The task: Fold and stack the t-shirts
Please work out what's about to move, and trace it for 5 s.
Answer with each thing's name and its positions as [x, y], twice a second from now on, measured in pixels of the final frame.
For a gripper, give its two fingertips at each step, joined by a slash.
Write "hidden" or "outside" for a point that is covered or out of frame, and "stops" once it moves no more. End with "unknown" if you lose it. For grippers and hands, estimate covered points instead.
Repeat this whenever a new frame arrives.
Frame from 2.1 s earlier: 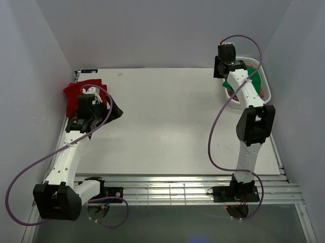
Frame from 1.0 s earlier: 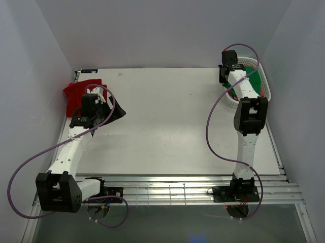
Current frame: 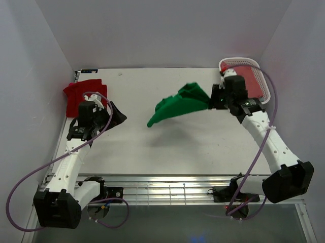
green t-shirt: [180, 103] [177, 129] [176, 137] [176, 137] [176, 137] [177, 132] [179, 124] [179, 123] [181, 127] stops
robot's left gripper: [113, 123]/[126, 117] [123, 129]/[135, 123] [138, 140]/[152, 135] [134, 141]/[148, 135] [132, 143]/[146, 138] [131, 141]/[145, 135] [128, 133]/[141, 127] [127, 129]/[142, 125] [117, 113]/[131, 110] [121, 115]/[131, 113] [124, 117]/[131, 115]
robot's right gripper: [210, 101]/[216, 101] [198, 126]/[206, 125] [163, 125]/[169, 122] [159, 126]/[164, 123] [161, 129]/[161, 129] [177, 63]/[177, 63] [198, 106]/[198, 106] [202, 135]/[202, 135] [201, 143]/[209, 141] [200, 119]/[208, 118] [194, 91]/[200, 91]

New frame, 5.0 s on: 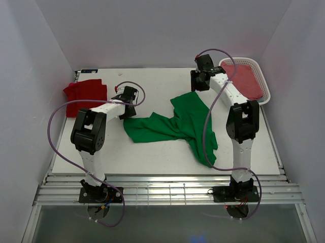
green t-shirt: [181, 127] [181, 127] [181, 127] [181, 127] [181, 127] [176, 113] [170, 86] [176, 93] [180, 121] [174, 98] [167, 73]
robot's left gripper: [124, 117]/[130, 115] [127, 117]/[127, 117] [127, 118]/[127, 118] [125, 118]/[125, 118] [125, 118]/[125, 118] [119, 103]/[119, 103] [103, 71]/[103, 71] [85, 67]/[85, 67] [91, 67]/[91, 67] [125, 55]/[125, 55] [109, 49]/[109, 49]
robot's right gripper: [193, 91]/[200, 90] [192, 96]/[198, 95] [193, 92]/[199, 91] [192, 91]/[195, 91] [193, 94]/[195, 94] [198, 90]/[198, 90] [234, 35]/[234, 35] [264, 35]/[264, 35] [255, 32]/[255, 32] [214, 38]/[214, 38] [234, 27]/[234, 27]

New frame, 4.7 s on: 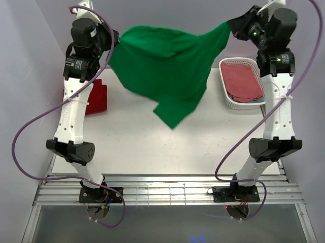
green t-shirt: [168, 66] [167, 78] [168, 111] [172, 120] [172, 121] [172, 120] stops
robot's left gripper: [117, 32]/[117, 32] [119, 92]/[119, 92] [124, 127]/[124, 127] [118, 134]/[127, 131] [124, 130]/[124, 130] [121, 122]/[121, 122] [120, 116]/[120, 116] [113, 129]/[119, 127] [114, 131]/[118, 130] [112, 129]/[117, 127] [113, 128]/[116, 128]
robot's right gripper: [229, 21]/[229, 21] [218, 70]/[218, 70] [210, 115]/[210, 115] [210, 142]/[216, 143] [206, 131]/[206, 131] [198, 120]/[198, 120] [190, 124]/[191, 124] [189, 129]/[191, 129] [192, 134]/[194, 134] [192, 136]/[194, 136] [193, 137]/[195, 137]

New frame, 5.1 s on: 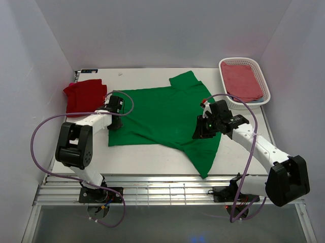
robot's right gripper: [193, 137]/[195, 137] [193, 140]/[196, 140] [191, 141]/[193, 140] [192, 142]/[194, 142] [192, 143]/[194, 143] [198, 146]/[202, 146] [209, 167]/[216, 168] [207, 173]/[214, 174] [203, 171]/[209, 172] [203, 174]/[205, 174] [204, 169]/[204, 169]

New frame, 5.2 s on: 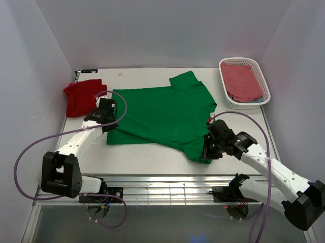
green t-shirt: [170, 116] [169, 115] [167, 112] [165, 110] stops
robot's left gripper: [111, 127]/[111, 127] [110, 125]/[110, 125] [110, 122]/[110, 122] [109, 118]/[109, 118] [108, 118]/[108, 118] [108, 117]/[108, 117] [99, 117]/[114, 112] [122, 123]/[122, 123] [122, 128]/[122, 128] [122, 128]/[122, 128] [127, 117]/[127, 117]
robot's right gripper: [201, 158]/[201, 158] [197, 138]/[197, 138] [193, 114]/[193, 114] [197, 101]/[197, 101] [198, 98]/[198, 98] [201, 95]/[201, 95] [203, 106]/[208, 104] [203, 126]/[203, 126] [206, 131]/[206, 131] [212, 129]/[212, 129] [207, 115]/[207, 115]

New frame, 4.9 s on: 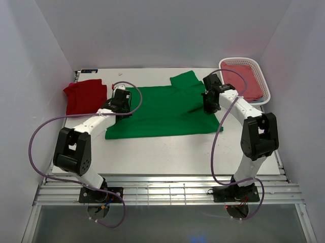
green t-shirt: [164, 108] [164, 110] [162, 114] [162, 114] [161, 115] [162, 118] [164, 125] stops
robot's left gripper: [126, 114]/[126, 114] [128, 127]/[128, 127] [125, 132]/[125, 132] [124, 133]/[124, 133] [124, 134]/[124, 134] [124, 134]/[124, 134] [123, 140]/[123, 140] [137, 113]/[139, 112] [183, 134]/[190, 136] [184, 139]/[190, 140] [182, 144]/[187, 145]
robot's right gripper: [208, 114]/[208, 114] [207, 130]/[207, 130] [210, 141]/[210, 141] [205, 122]/[205, 122] [203, 129]/[203, 129] [204, 135]/[204, 135] [208, 148]/[208, 148] [201, 115]/[206, 115] [195, 121]/[200, 120] [192, 120]/[196, 119] [194, 126]/[194, 126]

